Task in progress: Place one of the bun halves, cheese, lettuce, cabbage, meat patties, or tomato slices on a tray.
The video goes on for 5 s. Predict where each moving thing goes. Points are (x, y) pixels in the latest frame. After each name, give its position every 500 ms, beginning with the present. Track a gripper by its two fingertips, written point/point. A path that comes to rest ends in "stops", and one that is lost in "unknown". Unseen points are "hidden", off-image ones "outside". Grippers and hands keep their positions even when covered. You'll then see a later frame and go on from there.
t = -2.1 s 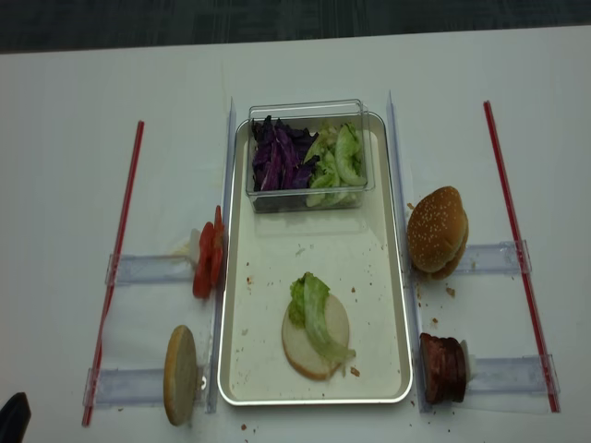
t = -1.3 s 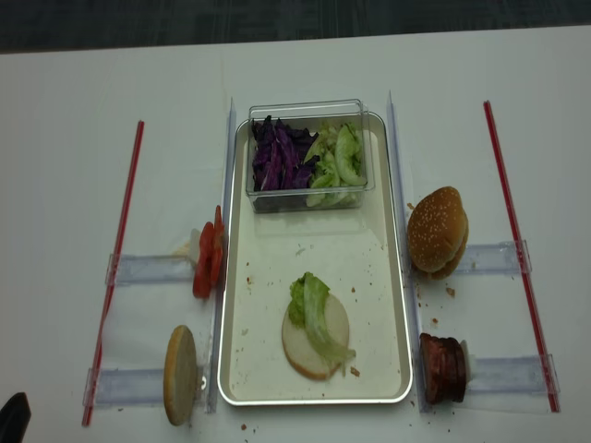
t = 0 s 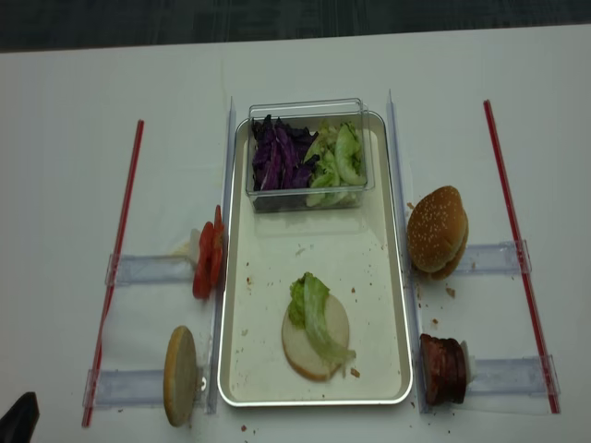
black robot gripper: (32, 393)/(0, 406) (58, 394)/(5, 412) (70, 373)/(17, 387) (81, 305)/(30, 316) (97, 236)/(48, 243) (112, 177)/(66, 183) (124, 144)/(81, 149) (136, 136)/(96, 141) (154, 182)/(112, 185) (177, 218)/(134, 220) (224, 218)/(183, 218)

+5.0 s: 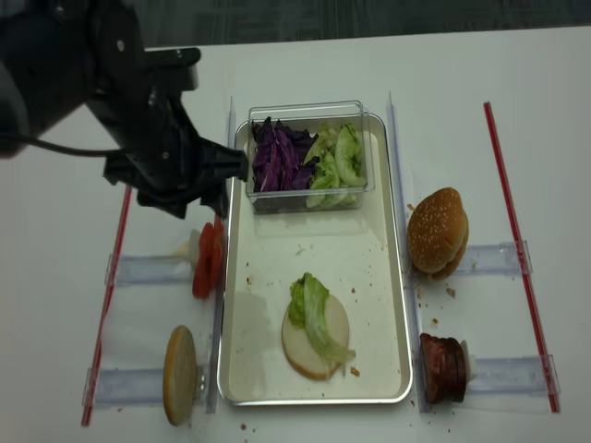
red tomato slice: (217, 246) (217, 246) (217, 246) (217, 246) (215, 247) (211, 246) (204, 242) (189, 251) (188, 279) (195, 302) (243, 295)
black robot gripper: (224, 218)/(183, 218) (240, 240)/(201, 239) (241, 247)/(209, 245) (232, 250)/(208, 249) (222, 248)/(208, 247) (214, 241)/(208, 240) (203, 227)/(196, 226) (186, 251)/(180, 251) (184, 276)/(176, 276) (192, 295)/(184, 296) (241, 289)/(234, 292)

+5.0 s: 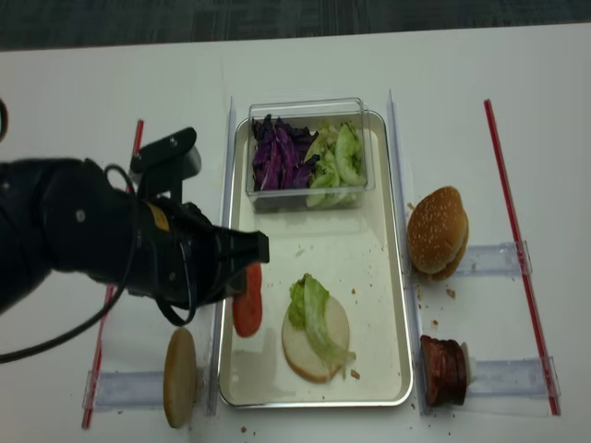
red tomato slice: (247, 294) (312, 290) (318, 309) (323, 323) (324, 333) stops
black robot gripper: (245, 288)/(238, 292) (311, 283)/(305, 289) (318, 305)/(312, 310) (320, 320)/(315, 325) (319, 330)/(315, 335) (328, 326)/(310, 336) (329, 311)/(302, 326) (318, 292)/(289, 305) (305, 274)/(272, 281) (278, 259)/(241, 258) (239, 238)/(199, 232)

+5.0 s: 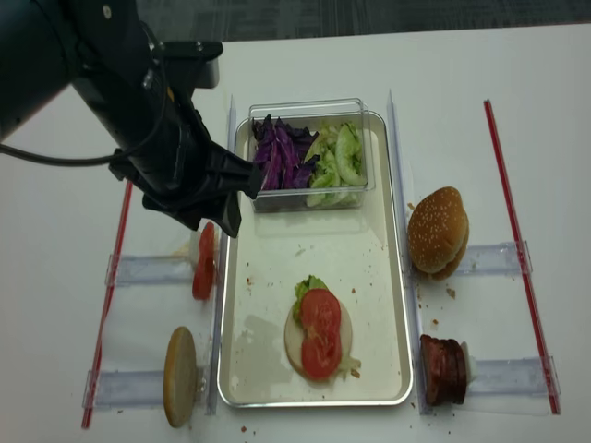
black robot gripper: (235, 236)/(196, 230) (222, 234)/(182, 226) (166, 209)/(125, 204) (125, 200)/(71, 196) (109, 258)/(55, 259) (94, 320)/(39, 324) (76, 377)/(18, 383) (72, 404)/(8, 404) (66, 392)/(2, 390) (46, 394)/(0, 401) (43, 398)/(0, 406)

